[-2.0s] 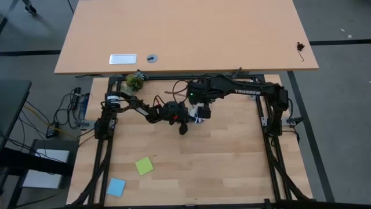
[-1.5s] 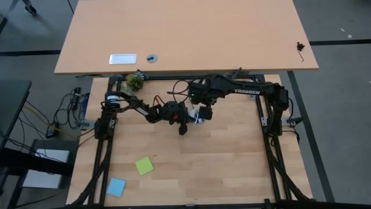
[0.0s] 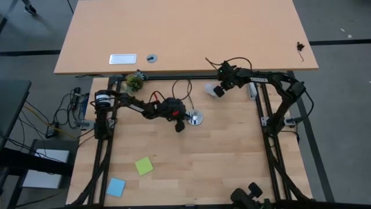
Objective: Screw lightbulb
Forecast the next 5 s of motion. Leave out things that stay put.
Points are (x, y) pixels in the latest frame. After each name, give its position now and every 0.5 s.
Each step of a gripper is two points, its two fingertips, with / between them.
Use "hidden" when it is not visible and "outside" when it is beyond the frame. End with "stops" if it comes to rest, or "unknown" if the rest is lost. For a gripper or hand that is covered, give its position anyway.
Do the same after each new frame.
white lightbulb: (211, 91) (209, 92) (206, 92) (205, 93) (206, 93) (207, 93) (210, 93) (208, 93) stops
robot's left gripper: (190, 118)/(190, 118) (187, 112)/(187, 112) (178, 109)/(178, 109) (170, 111)/(170, 111) (170, 113)/(170, 113) (169, 115)/(169, 115) (162, 117)/(162, 117) (159, 117)/(159, 117) (155, 119)/(155, 119) (153, 119)/(153, 119) (152, 120)/(152, 120)
robot's right gripper: (224, 86)/(224, 86) (216, 88)/(216, 88) (210, 99)/(210, 98) (203, 98)/(203, 97) (206, 106)/(206, 105) (215, 112)/(215, 112) (221, 114)/(221, 113) (228, 113)/(228, 113) (233, 113)/(233, 113) (233, 116)/(233, 116) (232, 122)/(232, 122)

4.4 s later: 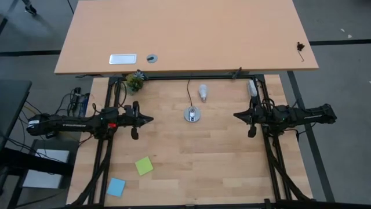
robot's left gripper: (154, 119)/(154, 119) (152, 119)/(152, 119) (150, 123)/(150, 123) (146, 126)/(146, 126) (145, 124)/(145, 124) (146, 122)/(146, 122) (146, 121)/(146, 121) stops
robot's right gripper: (233, 114)/(233, 114) (233, 123)/(233, 123) (232, 122)/(232, 122) (234, 126)/(234, 126) (232, 122)/(232, 122) (231, 116)/(231, 115) stops

